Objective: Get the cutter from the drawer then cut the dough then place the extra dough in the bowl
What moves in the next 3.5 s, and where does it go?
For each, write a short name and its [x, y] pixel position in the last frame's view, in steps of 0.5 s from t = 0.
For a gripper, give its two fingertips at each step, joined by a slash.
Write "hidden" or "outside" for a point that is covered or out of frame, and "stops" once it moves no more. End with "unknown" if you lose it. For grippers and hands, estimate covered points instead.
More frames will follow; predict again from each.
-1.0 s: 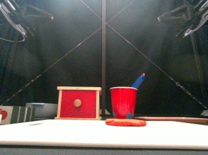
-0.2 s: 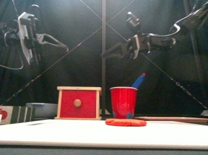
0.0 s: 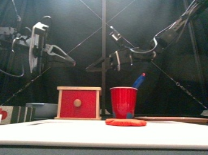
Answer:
left gripper: [75, 63]/[74, 65] [79, 80]/[78, 82] [80, 86]/[77, 92] [82, 91]/[76, 102] [82, 98]/[75, 108] [82, 101]/[76, 111] [83, 102]/[77, 111] [85, 104]/[79, 110]
right gripper: [86, 69]/[87, 70] [74, 83]/[75, 84] [74, 87]/[74, 88] [73, 87]/[73, 89] [72, 87]/[72, 89] stops

